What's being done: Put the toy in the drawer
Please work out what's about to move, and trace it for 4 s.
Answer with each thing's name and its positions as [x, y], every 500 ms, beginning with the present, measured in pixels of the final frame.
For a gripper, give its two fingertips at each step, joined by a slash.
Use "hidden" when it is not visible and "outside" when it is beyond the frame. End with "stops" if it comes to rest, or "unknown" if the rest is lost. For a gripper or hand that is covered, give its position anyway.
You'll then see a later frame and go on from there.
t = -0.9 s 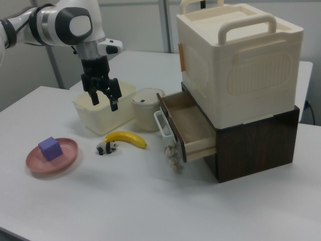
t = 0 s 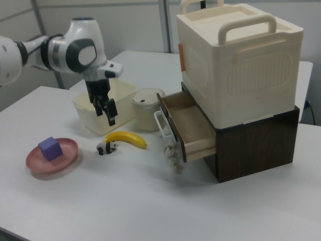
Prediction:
black and white toy panda: [107, 148] [106, 147] [104, 147] [120, 133] [146, 111] [168, 109] [189, 122] [192, 129] [193, 136]
gripper: [113, 125]/[101, 116] [109, 143]/[99, 134] [110, 152]/[104, 146] [110, 139]/[105, 135] [140, 110]/[134, 106] [187, 107]/[180, 102] [199, 118]/[189, 110] [161, 104]/[146, 94] [120, 98]/[100, 93]

